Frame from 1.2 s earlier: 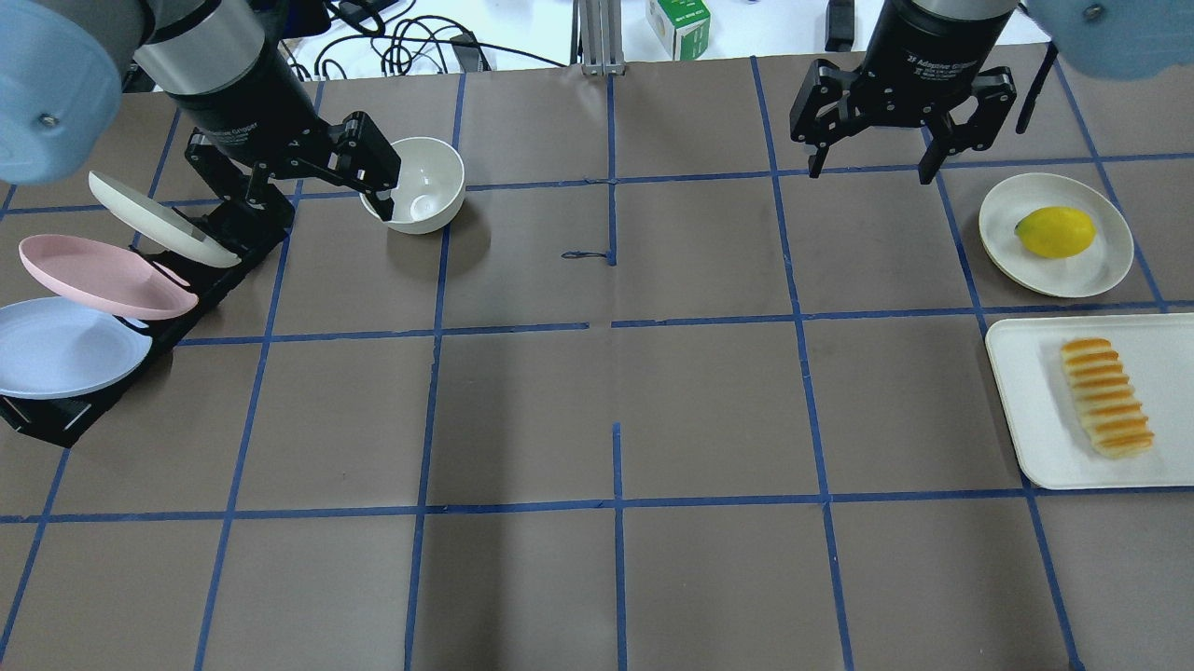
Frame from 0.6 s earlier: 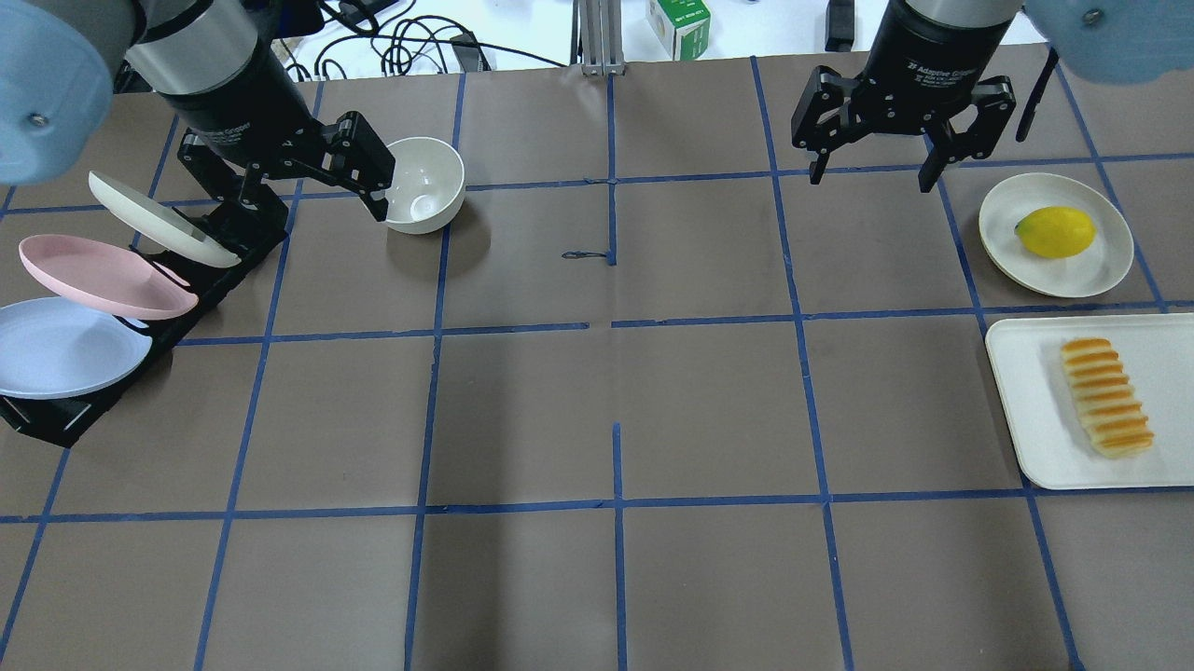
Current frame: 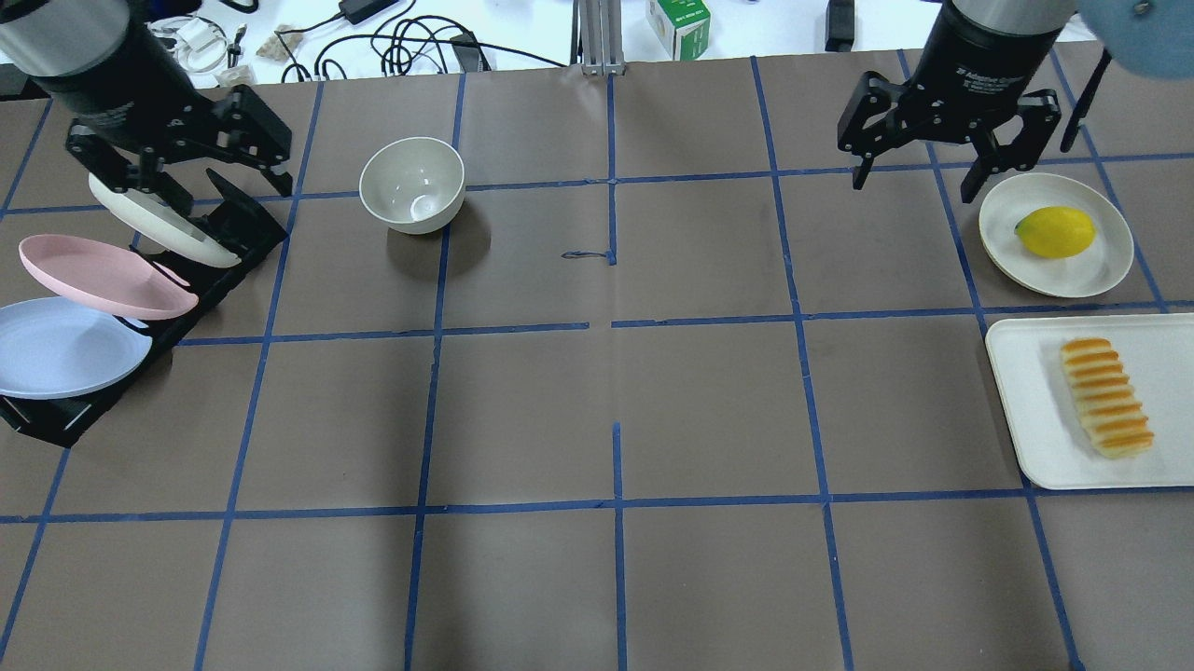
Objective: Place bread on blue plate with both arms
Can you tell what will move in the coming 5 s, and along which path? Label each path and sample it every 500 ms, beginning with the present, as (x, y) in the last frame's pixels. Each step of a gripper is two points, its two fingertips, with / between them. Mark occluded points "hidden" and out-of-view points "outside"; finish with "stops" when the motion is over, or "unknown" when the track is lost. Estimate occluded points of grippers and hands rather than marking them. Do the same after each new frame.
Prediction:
blue plate: (60, 347) (60, 347) (60, 347) (60, 347) (55, 352) (49, 357) (35, 361) (30, 386) (95, 378) (225, 333) (427, 275)
ridged golden bread: (1106, 395) (1106, 395) (1106, 395) (1106, 395) (1106, 395) (1106, 395) (1106, 395) (1104, 397) (1112, 393) (1126, 378) (1123, 341)
robot's left gripper: (190, 209)/(282, 191) outside/(75, 216) outside outside outside outside outside outside outside (114, 358)/(114, 358) (343, 290)/(343, 290)
robot's right gripper: (861, 185)/(960, 197) (997, 212)/(1098, 222) (1072, 273)/(1162, 279) (1083, 341)/(1166, 343) (1083, 363)/(1161, 367) (1069, 373)/(1144, 382) (1060, 381)/(1134, 390) (1064, 388)/(1119, 394) (1101, 391)/(1123, 393) (1108, 369)/(1123, 370) (1112, 330)/(1121, 330)

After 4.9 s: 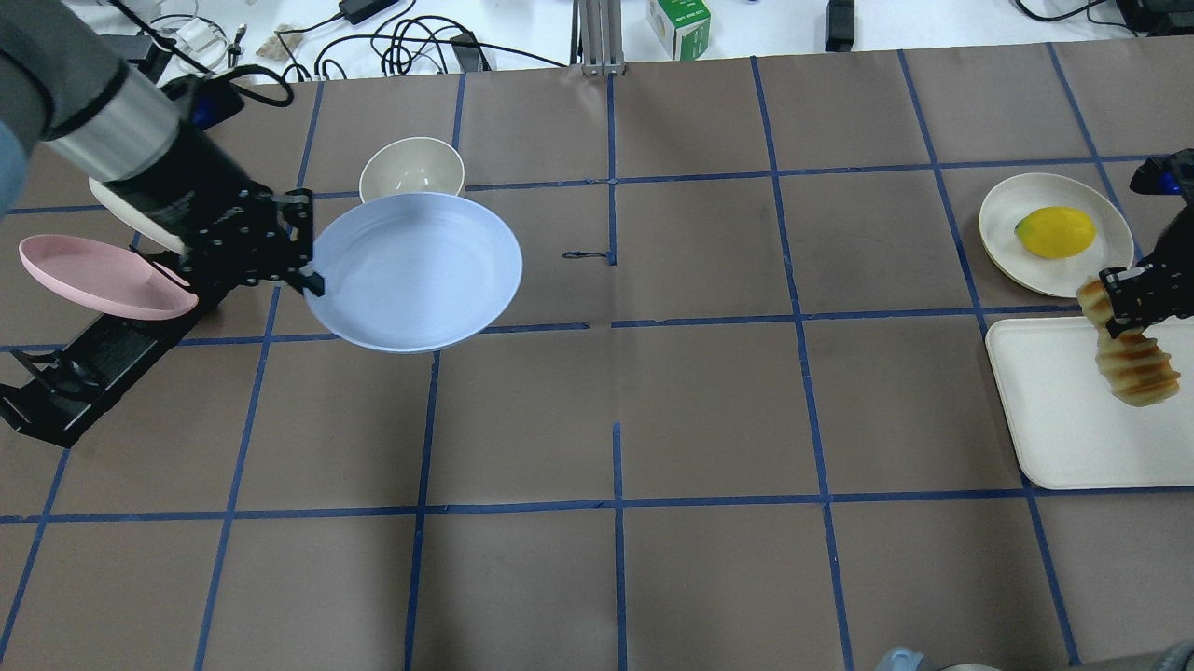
blue plate: (414, 272) (538, 303) (596, 326) (608, 336) stops
ridged golden bread: (1129, 343) (1070, 319) (956, 312) (827, 323) (718, 333) (647, 341) (608, 347) (601, 340) stops
robot's left gripper: (318, 292)/(318, 292) (484, 314)/(484, 314) (527, 327)/(527, 327) (537, 331)/(552, 331) (487, 292)/(546, 290) (393, 286)/(473, 286) (352, 250)/(443, 249) (351, 235)/(443, 235) (350, 207)/(442, 202) stops
robot's right gripper: (1113, 334)/(1123, 334) (1073, 303)/(1083, 303) (942, 286)/(952, 286) (810, 296)/(819, 296) (709, 304)/(718, 304) (630, 305)/(638, 307) (604, 324)/(613, 326) (588, 317)/(629, 325) (593, 296)/(661, 311) (734, 243)/(817, 251) (821, 210)/(917, 217)

